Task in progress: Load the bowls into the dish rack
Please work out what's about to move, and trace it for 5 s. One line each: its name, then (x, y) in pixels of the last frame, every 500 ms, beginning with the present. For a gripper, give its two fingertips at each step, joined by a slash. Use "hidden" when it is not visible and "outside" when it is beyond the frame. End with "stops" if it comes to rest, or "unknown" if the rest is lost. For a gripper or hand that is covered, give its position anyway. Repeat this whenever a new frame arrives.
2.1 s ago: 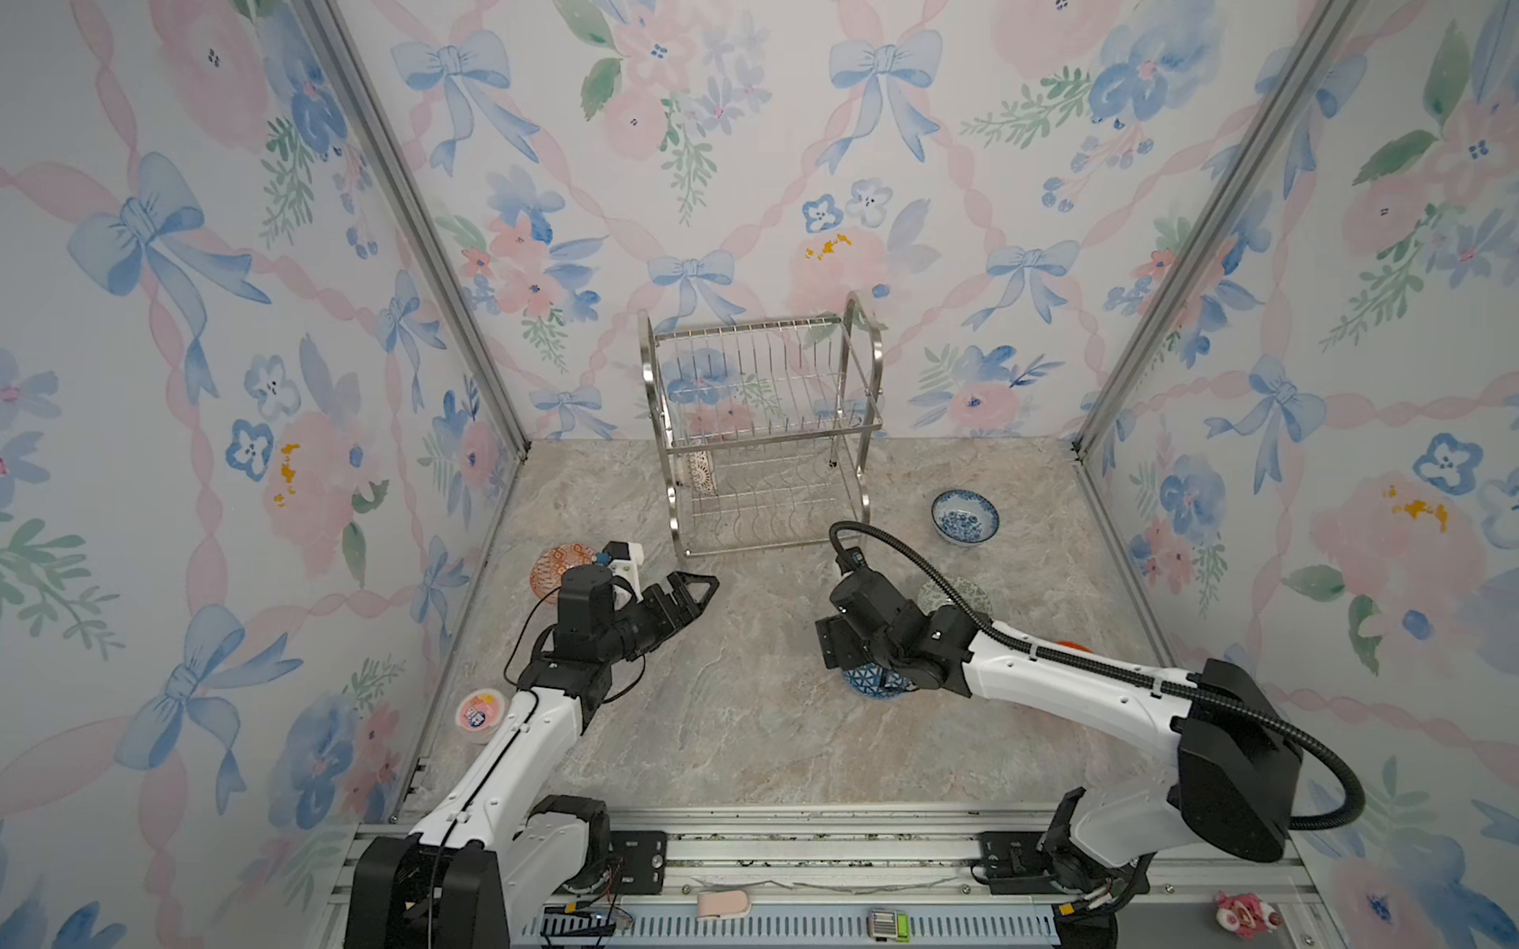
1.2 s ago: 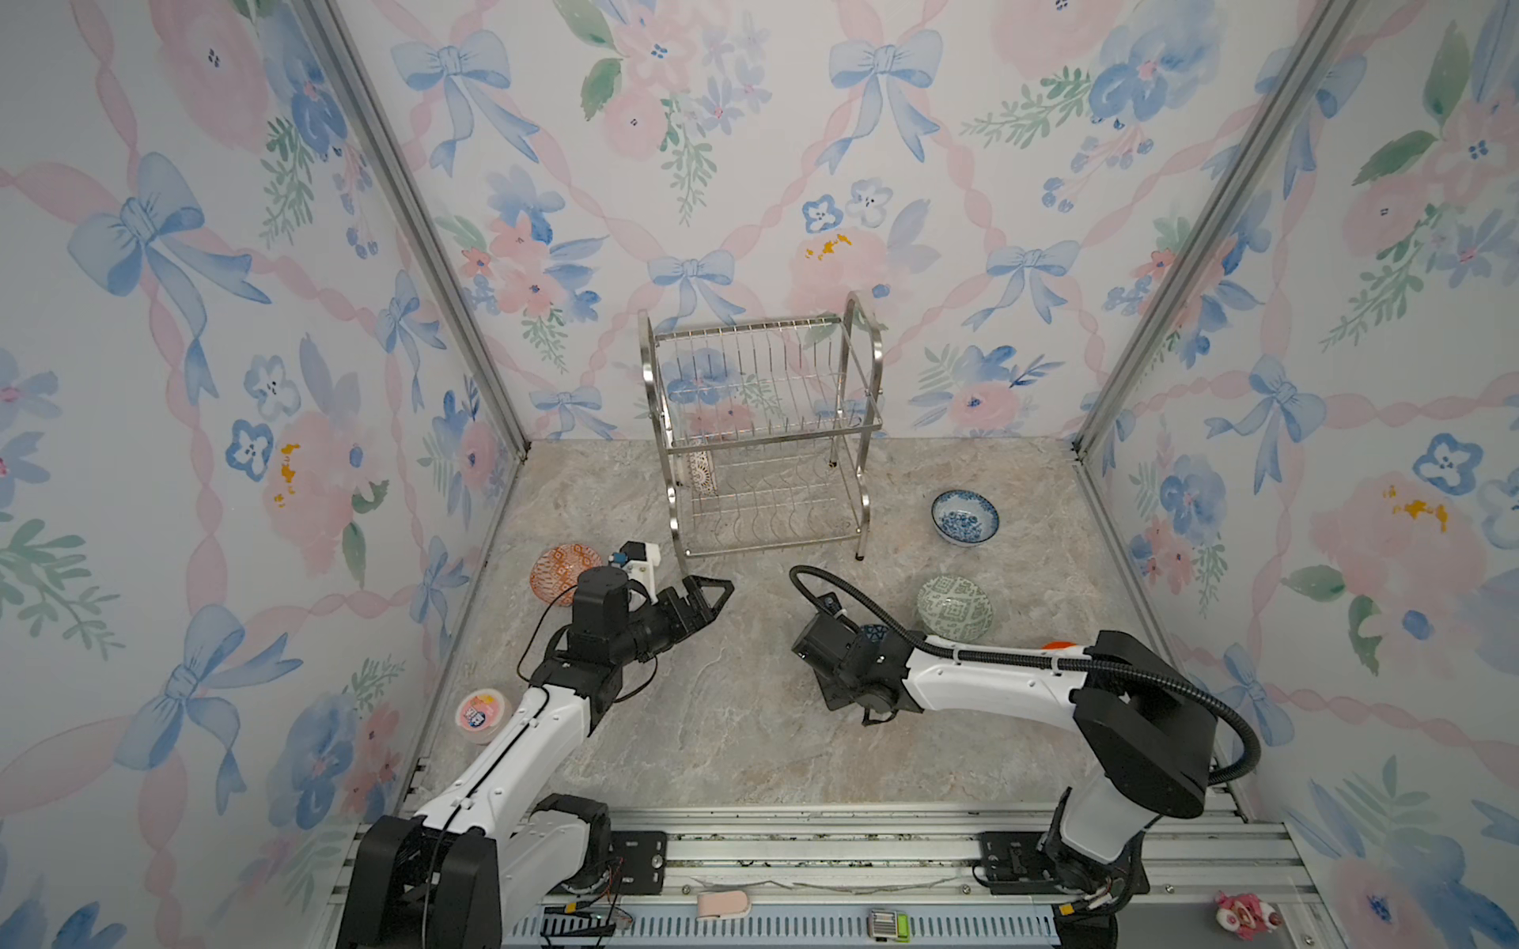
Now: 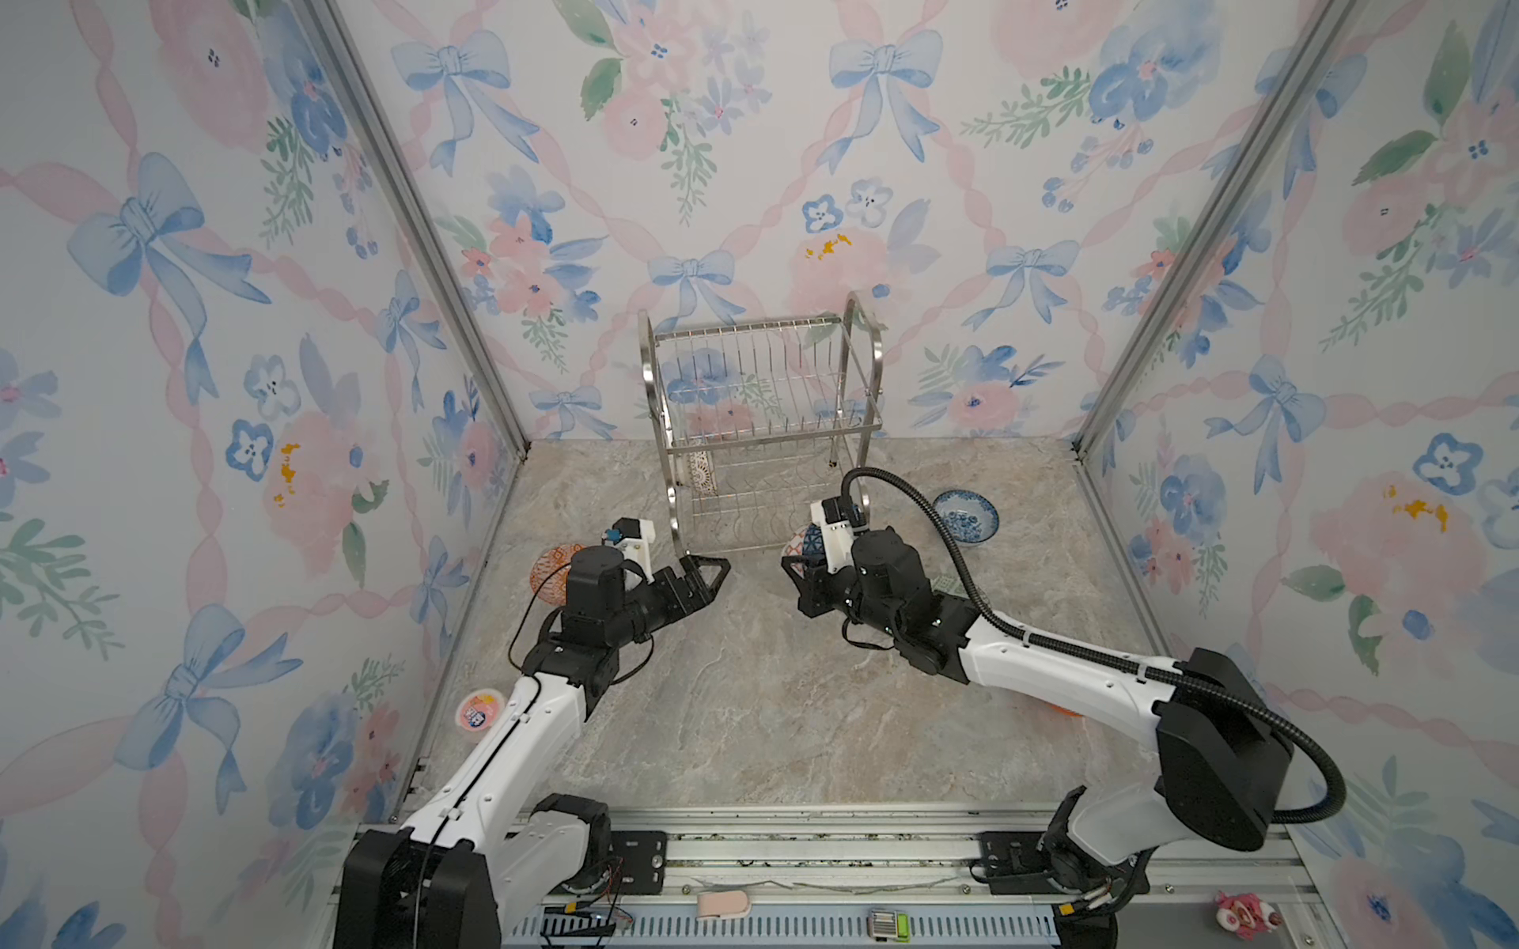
blue and red patterned bowl: (809, 550) (781, 536) (765, 512) (757, 489) (740, 474) (737, 472) stops
robot's left gripper: (692, 583)/(726, 565) (698, 580)/(732, 566) (698, 581)/(730, 566) (698, 584)/(731, 567) (698, 569)/(732, 551) (695, 569)/(728, 551) (695, 570)/(729, 550) (693, 555)/(725, 534) stops
robot's right gripper: (784, 561)/(787, 560) (756, 549)/(758, 548) (745, 515)/(746, 515) (742, 491)/(743, 492) (725, 470)/(727, 470) (725, 465)/(727, 465) stops

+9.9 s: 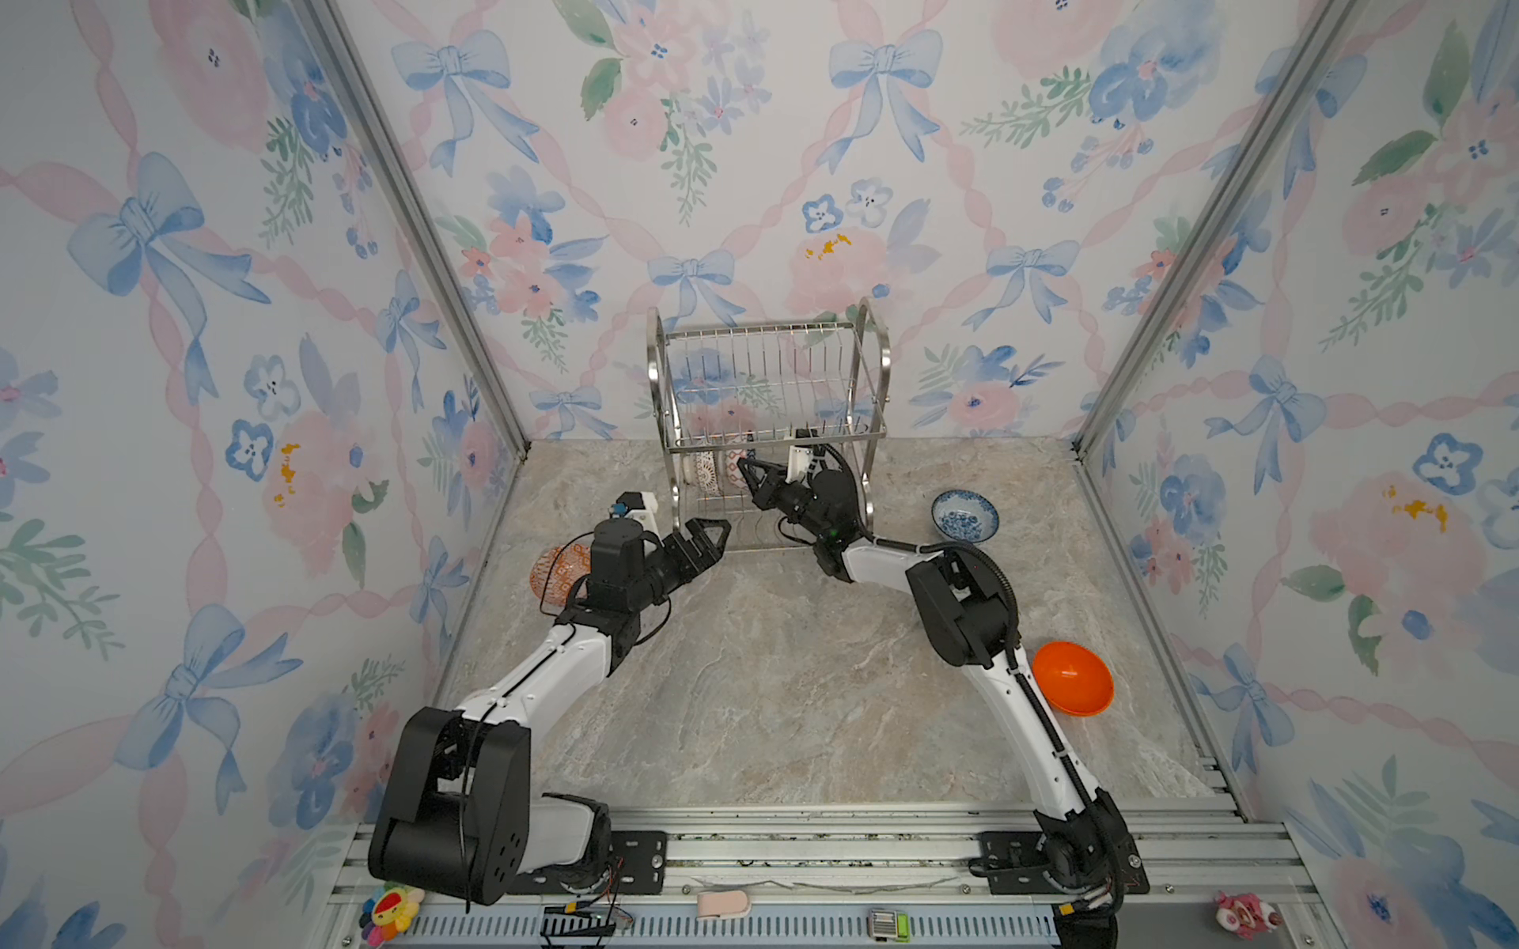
metal dish rack: (771, 434) (771, 434) (772, 435) (774, 437) (774, 439) (767, 444) (769, 448) (761, 452) (756, 456) stops
robot's left gripper: (694, 548)/(727, 525) (694, 548)/(727, 525) (694, 547)/(727, 525) (693, 545)/(726, 523) (693, 545)/(725, 523) (693, 545)/(725, 523) (693, 545)/(725, 523) (694, 537)/(727, 515) (709, 516)/(741, 492) stops
robot's right gripper: (737, 461)/(740, 461) (739, 462)/(744, 461) (739, 464)/(747, 464) (740, 465)/(752, 465) (730, 469)/(744, 467) (720, 486)/(739, 477) (716, 502)/(742, 486) (713, 507)/(746, 482) stops

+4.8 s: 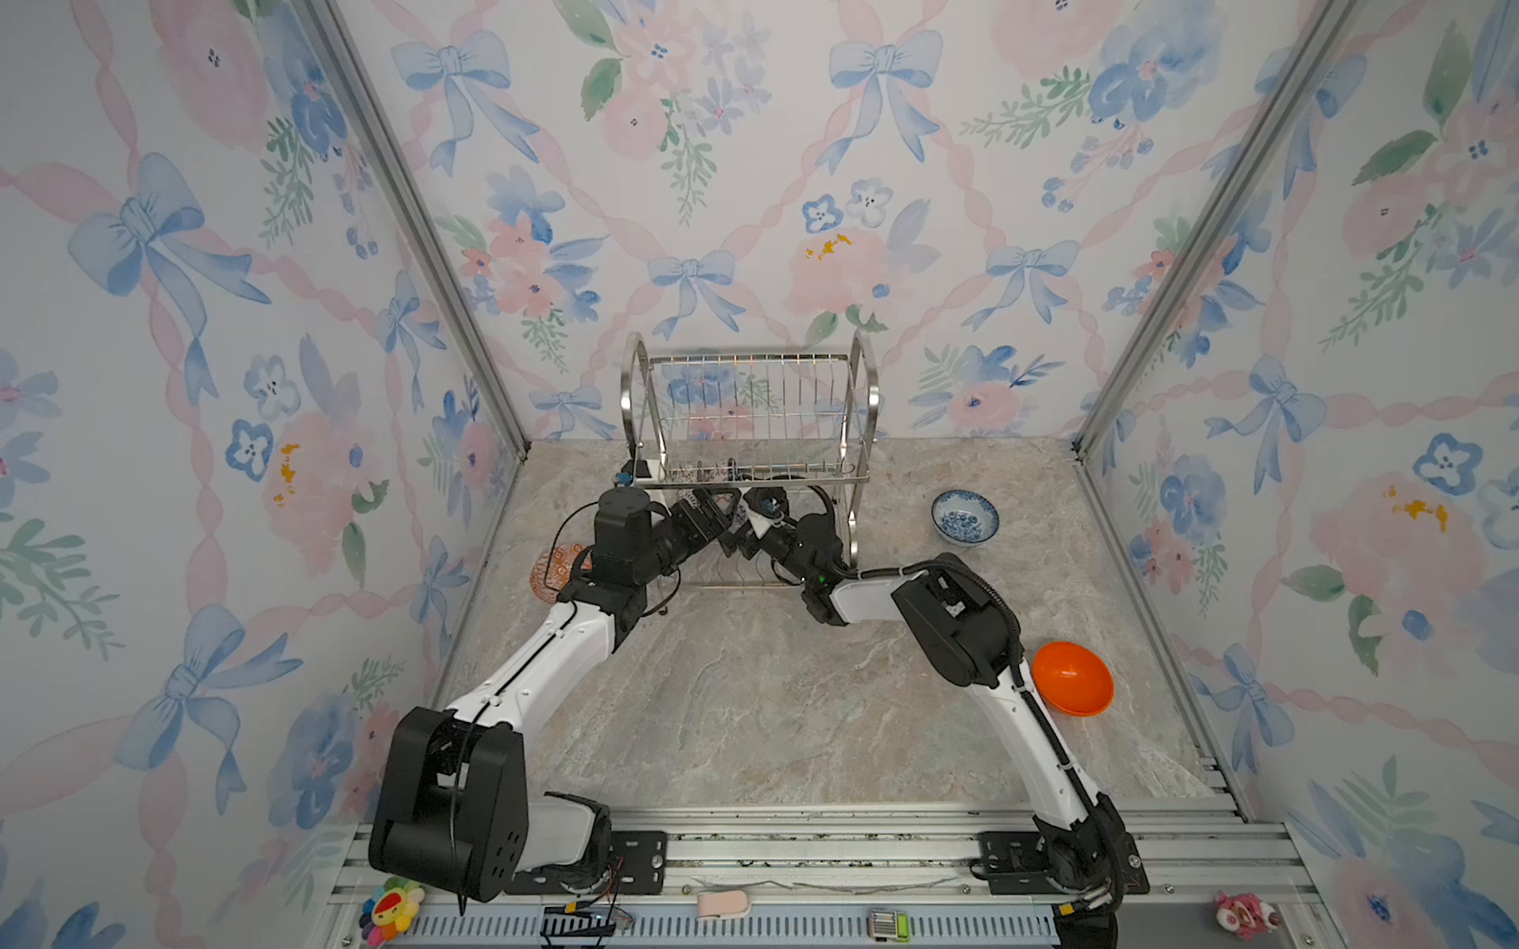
robot's left gripper: (707, 518)/(739, 493) (703, 533)/(734, 510) (703, 533)/(734, 511) (704, 534)/(736, 512) (702, 534)/(734, 513) (701, 540)/(734, 519) (697, 557)/(730, 534) (695, 556)/(728, 534) (695, 557)/(728, 535) (692, 565)/(726, 543) (691, 573)/(724, 551)
robot's right gripper: (702, 517)/(739, 480) (703, 510)/(742, 477) (712, 491)/(752, 469) (717, 479)/(758, 467) (718, 475)/(756, 469) (722, 466)/(759, 464) (724, 472)/(761, 469) (729, 479)/(767, 469) (730, 490)/(769, 475) (725, 507)/(766, 486) (727, 521)/(768, 498)

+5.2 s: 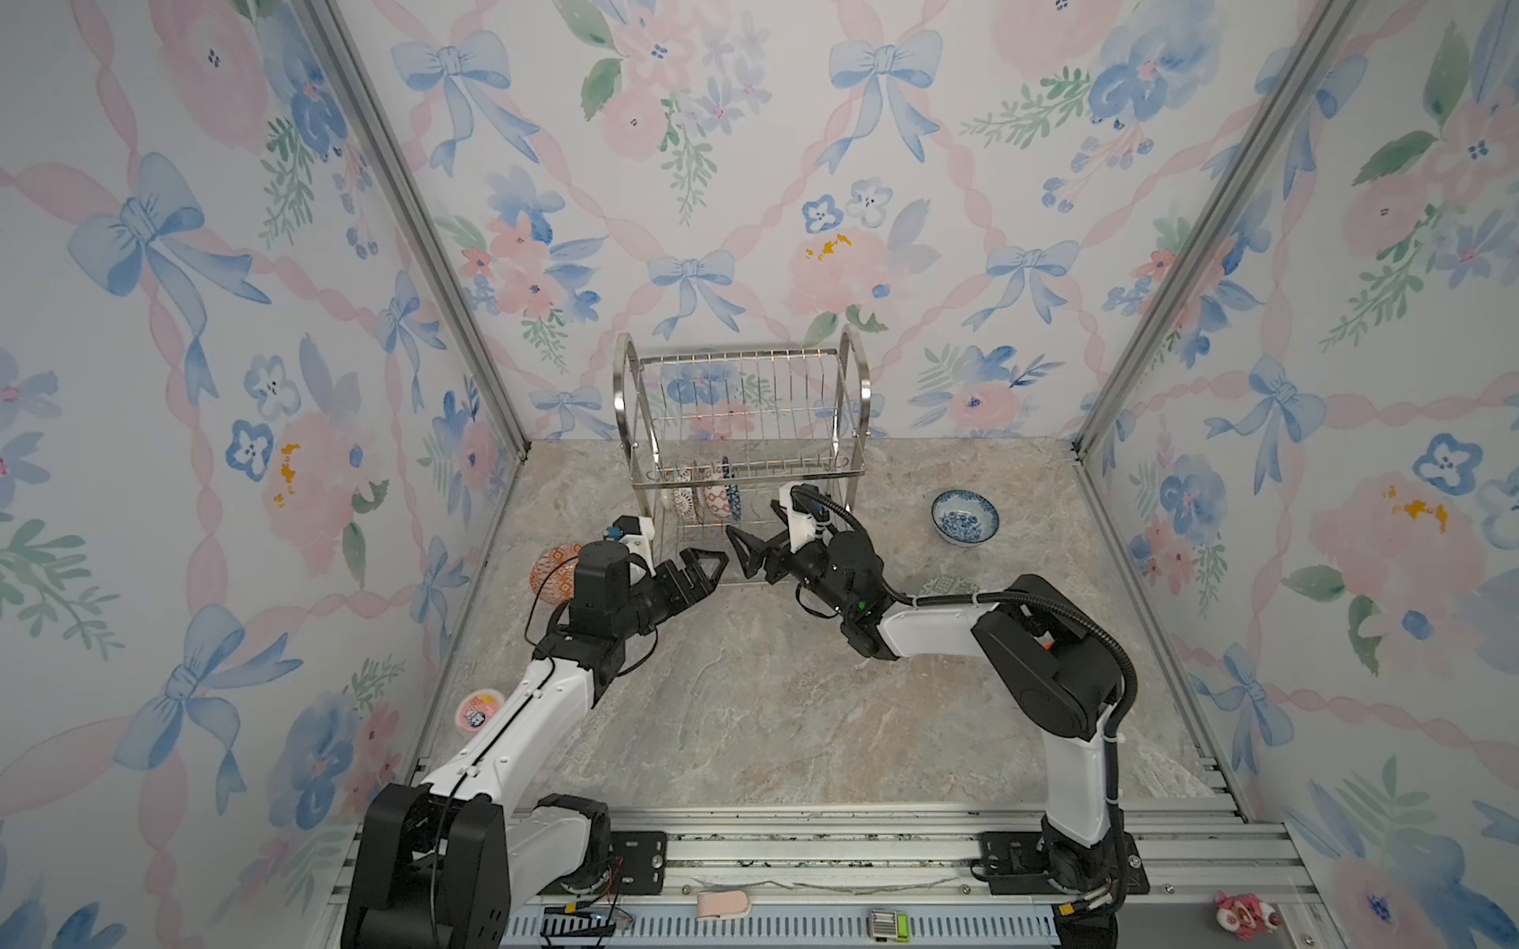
green patterned bowl: (954, 605) (954, 605) (954, 605) (954, 605) (954, 605) (954, 605) (954, 605) (952, 600) (900, 592) (835, 591) (814, 575)
robot's left gripper: (690, 578)/(724, 557) (690, 592)/(722, 572) (703, 606)/(736, 588) (733, 616)/(768, 603) (752, 608)/(787, 596) (753, 606)/(788, 594) (751, 608)/(785, 597) (751, 612)/(786, 599) (727, 599)/(759, 583) (689, 597)/(718, 577) (667, 599)/(696, 576)
robot's right gripper: (727, 529)/(769, 505) (730, 561)/(778, 534) (782, 570)/(840, 549) (876, 589)/(937, 581) (906, 608)/(958, 603) (905, 614)/(937, 610) (916, 618)/(927, 617) (915, 616)/(918, 615) (854, 613)/(857, 612) (797, 618)/(799, 617) (778, 593)/(780, 592)

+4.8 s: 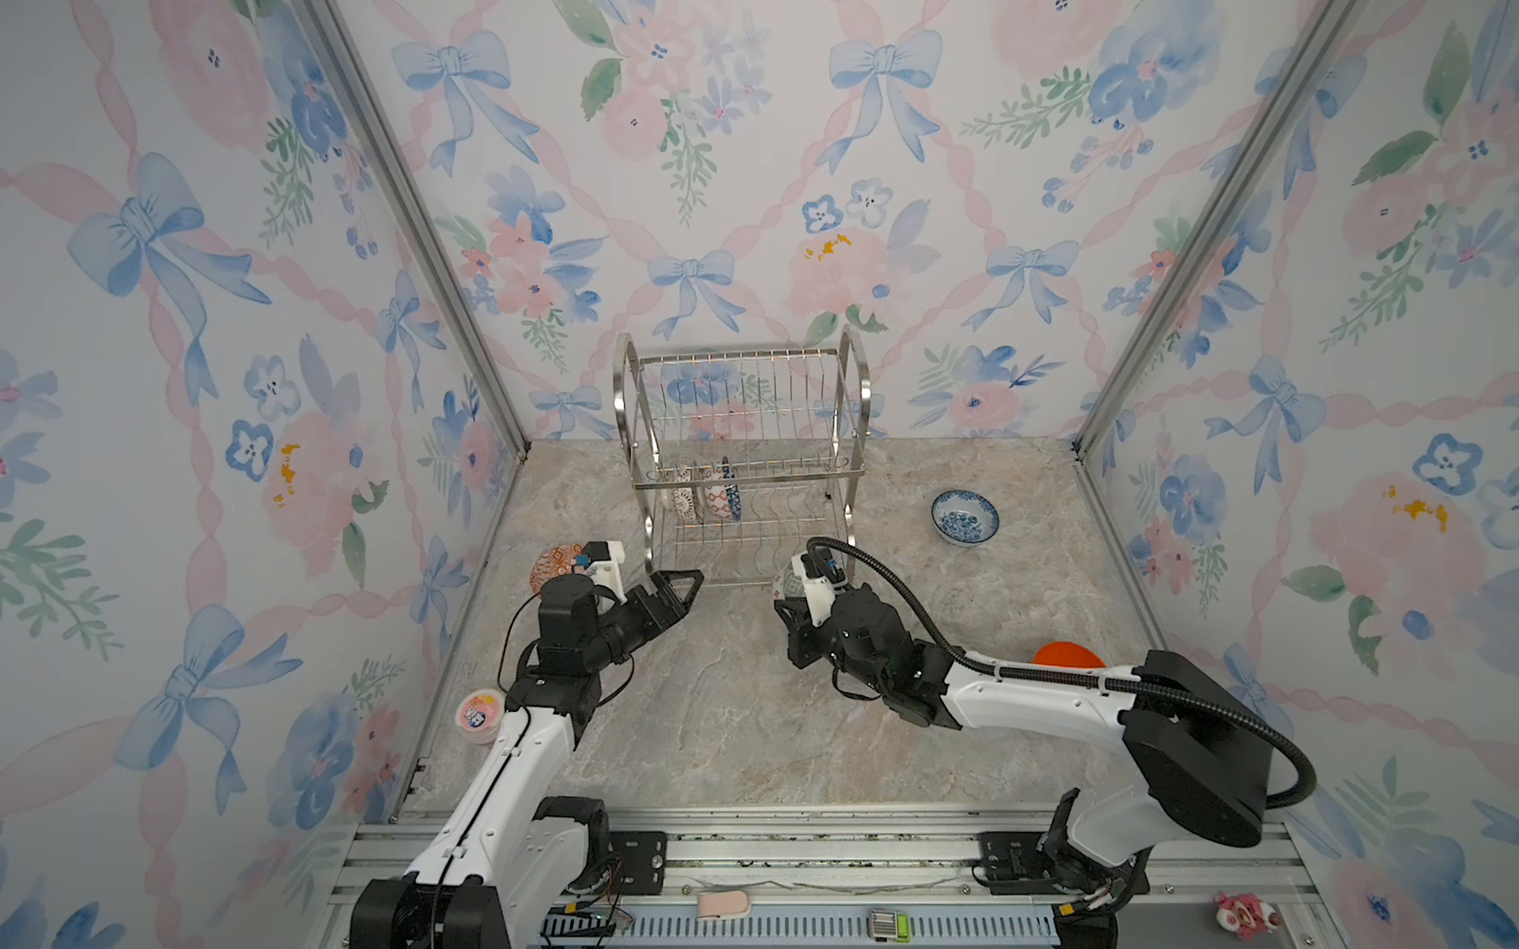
green patterned bowl: (812, 581) (816, 565) (820, 545) (826, 533) (833, 521) (834, 509) (822, 502) (804, 502) (789, 509) (782, 504) (775, 499)
robot's right gripper: (777, 603)/(780, 602) (785, 581)/(787, 581) (796, 561)/(798, 560) (796, 549)/(798, 548) (805, 536)/(807, 535) (805, 526)/(807, 525) (800, 516)/(802, 516) (776, 519)/(778, 518) (764, 530)/(765, 530) (750, 517)/(752, 516) (749, 502)/(752, 501)

